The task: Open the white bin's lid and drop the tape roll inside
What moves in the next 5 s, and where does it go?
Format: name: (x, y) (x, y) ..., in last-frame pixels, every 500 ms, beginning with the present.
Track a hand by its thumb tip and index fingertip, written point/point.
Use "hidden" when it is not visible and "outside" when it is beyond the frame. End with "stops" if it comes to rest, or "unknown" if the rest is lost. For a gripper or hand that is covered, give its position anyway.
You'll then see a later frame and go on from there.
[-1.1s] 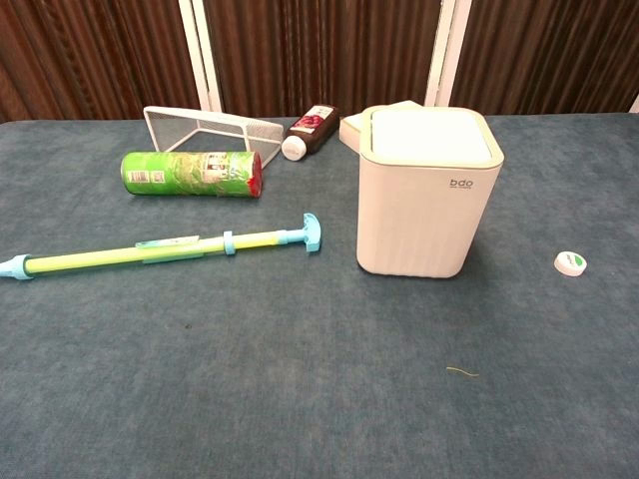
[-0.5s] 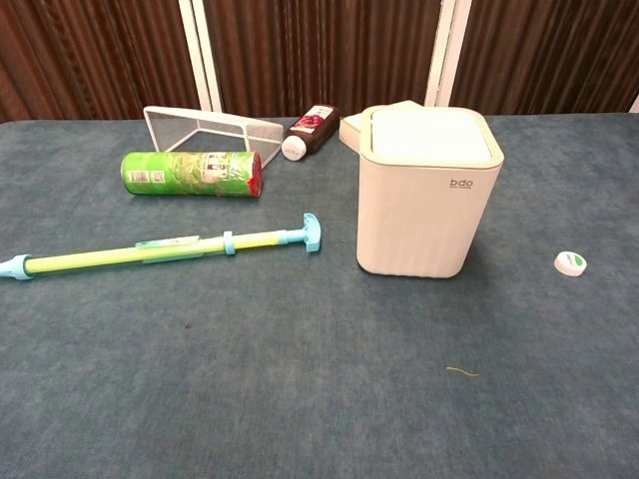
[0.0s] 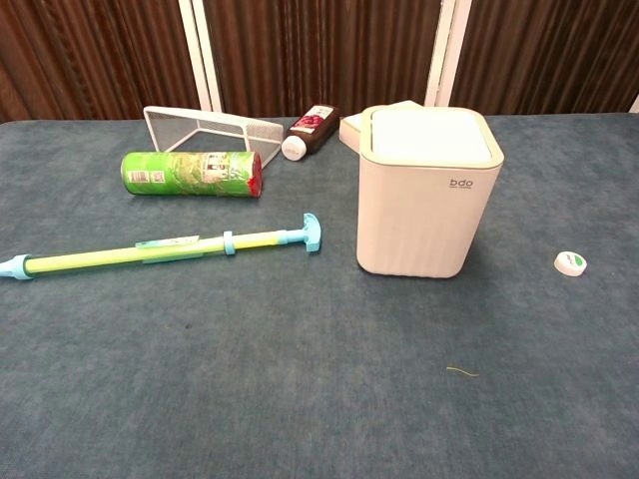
white hinged bin lid: (428, 135) (428, 135) (428, 135) (427, 135) (426, 105) (426, 85) stops
right robot hand: outside (626, 199)/(543, 118) (574, 230)/(476, 146) (563, 242)/(469, 154) (594, 200)/(495, 108) outside outside (631, 278)/(587, 205) (595, 287)/(562, 230) (574, 275)/(549, 234) (569, 279)/(547, 242)

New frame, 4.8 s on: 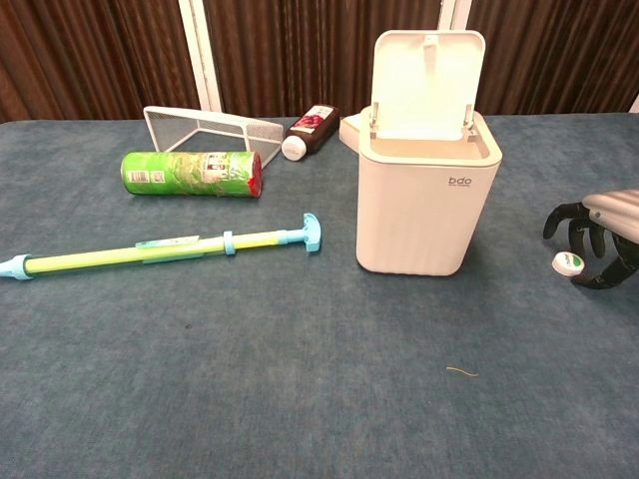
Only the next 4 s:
small white and green tape roll: (568, 263) (563, 262) (561, 261) (567, 259) (618, 182) (602, 102) (481, 111) hidden hidden
right robot hand: (571, 279)/(546, 237) (566, 277)/(548, 249) (565, 276)/(547, 248) (569, 272)/(558, 249) (619, 201)/(616, 167) (605, 122)/(592, 83) (483, 127)/(470, 95) (459, 145)/(430, 58) (579, 121)/(550, 30)

